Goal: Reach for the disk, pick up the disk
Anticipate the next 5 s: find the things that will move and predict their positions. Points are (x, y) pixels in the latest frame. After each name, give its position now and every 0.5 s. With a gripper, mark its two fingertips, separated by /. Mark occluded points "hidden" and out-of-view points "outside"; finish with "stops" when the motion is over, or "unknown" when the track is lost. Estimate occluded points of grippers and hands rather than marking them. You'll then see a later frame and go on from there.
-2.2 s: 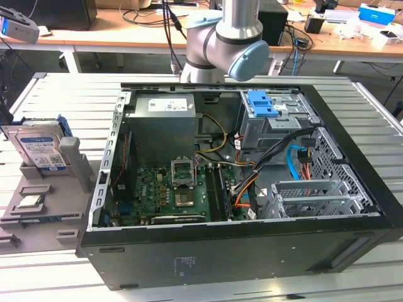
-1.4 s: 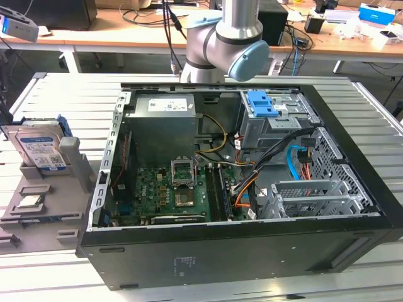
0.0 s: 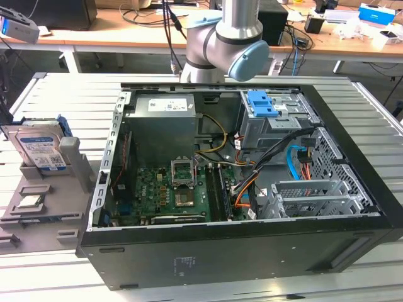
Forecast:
black two-finger gripper: (9, 121)/(0, 131) (9, 121)/(0, 131) (9, 120)/(0, 131) (10, 118)/(1, 130) (12, 116)/(2, 129) (13, 113)/(3, 127) (15, 110)/(4, 126) (16, 109)/(5, 126) (18, 111)/(6, 126) (20, 112)/(9, 127) (22, 114)/(11, 129)

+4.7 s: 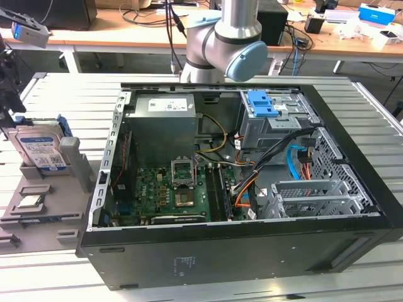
black two-finger gripper: (21, 112)/(9, 128) (23, 115)/(12, 130) (24, 117)/(14, 132) (25, 119)/(15, 134) (26, 120)/(16, 135) (27, 122)/(18, 137) (28, 124)/(19, 139) (29, 126)/(20, 141) (30, 127)/(22, 143) stops

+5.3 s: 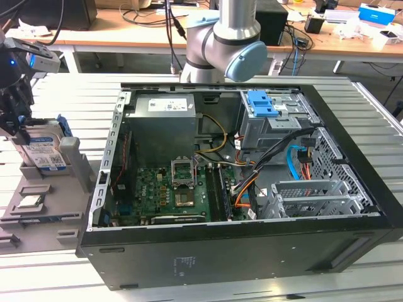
hard disk in blue caddy: (42, 147) (42, 146) (42, 146) (42, 146) (42, 145) (41, 144) (40, 141) (39, 138) (38, 136) (36, 132) (35, 128)
black two-finger gripper: (31, 129)/(23, 145) (30, 133)/(24, 143) (30, 133)/(24, 143) (29, 132)/(24, 143) (29, 132)/(23, 142) (28, 131)/(23, 141) (27, 128)/(21, 139) (25, 125)/(20, 136) (24, 123)/(18, 133) (22, 118)/(16, 129) (20, 114)/(13, 125)

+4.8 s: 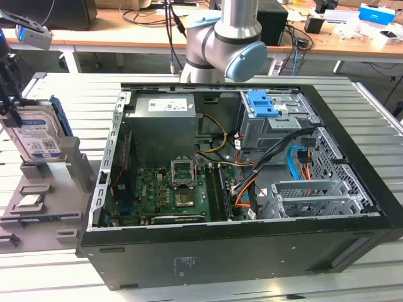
hard disk in blue caddy: (35, 130) (34, 126) (32, 121) (30, 117) (29, 113) (27, 108) (25, 103) (23, 98) (21, 93) (19, 89) (18, 86)
black two-finger gripper: (21, 116)/(14, 127) (18, 111)/(11, 121) (15, 106)/(9, 117) (13, 101)/(6, 112) (11, 97)/(4, 108) (8, 92)/(1, 102) (4, 86)/(0, 96) (1, 81)/(0, 91) outside outside outside

